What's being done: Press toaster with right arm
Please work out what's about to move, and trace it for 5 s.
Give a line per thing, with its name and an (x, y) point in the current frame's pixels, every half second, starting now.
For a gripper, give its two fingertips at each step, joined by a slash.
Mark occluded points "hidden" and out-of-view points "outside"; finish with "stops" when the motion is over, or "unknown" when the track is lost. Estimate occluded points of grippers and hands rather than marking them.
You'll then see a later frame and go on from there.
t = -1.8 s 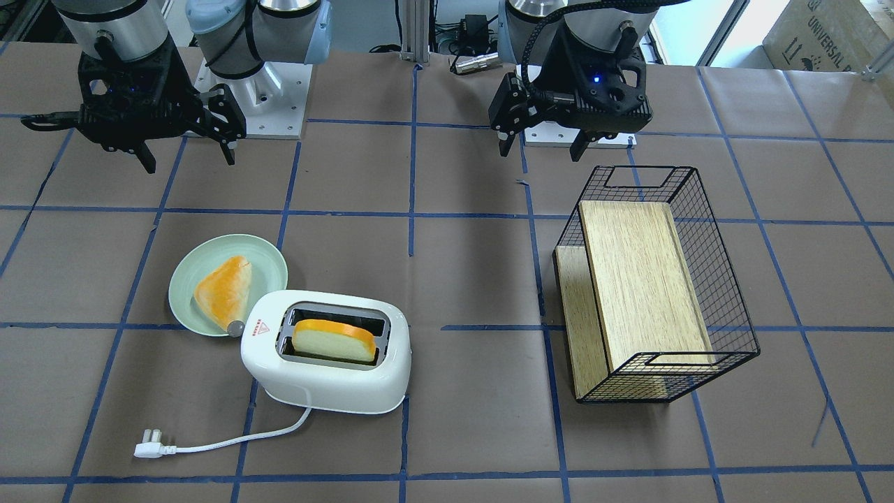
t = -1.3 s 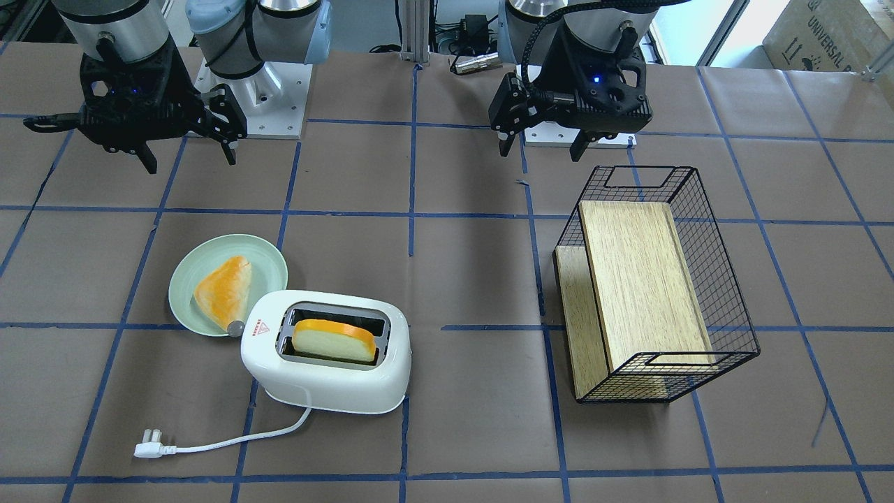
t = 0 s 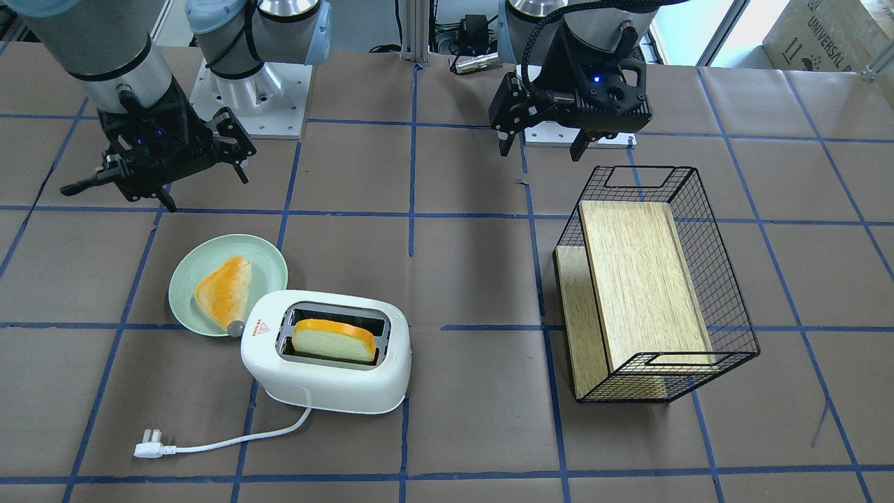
left gripper: (172, 211)/(246, 182) (167, 229)/(237, 192) (162, 246)/(229, 202) (163, 257)/(228, 211) (163, 268)/(226, 221) (168, 288)/(224, 243) (188, 335)/(219, 306) (209, 344)/(230, 326) (223, 348)/(239, 336) (227, 355)/(241, 344) (232, 361)/(244, 351)

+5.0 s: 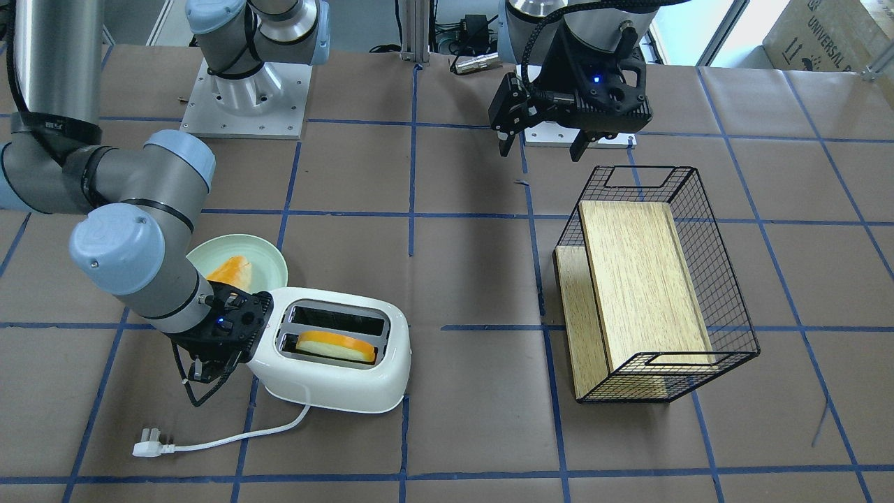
left gripper: (232, 362)/(244, 352) (234, 365)/(245, 355) (235, 368)/(246, 358) (236, 370)/(247, 361) (237, 373)/(248, 363) (238, 374)/(249, 364) (239, 374)/(250, 365) (218, 361)/(245, 334) (194, 345)/(240, 298) (173, 280)/(237, 241) (157, 199)/(236, 181)

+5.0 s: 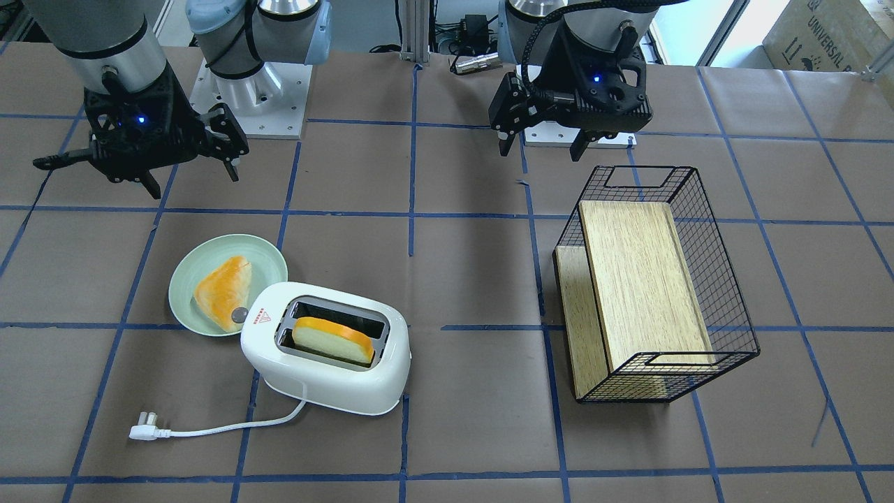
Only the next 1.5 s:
left gripper: (156, 197)/(236, 180) (160, 168)/(239, 160) (174, 179)/(251, 170) (182, 187)/(258, 177)

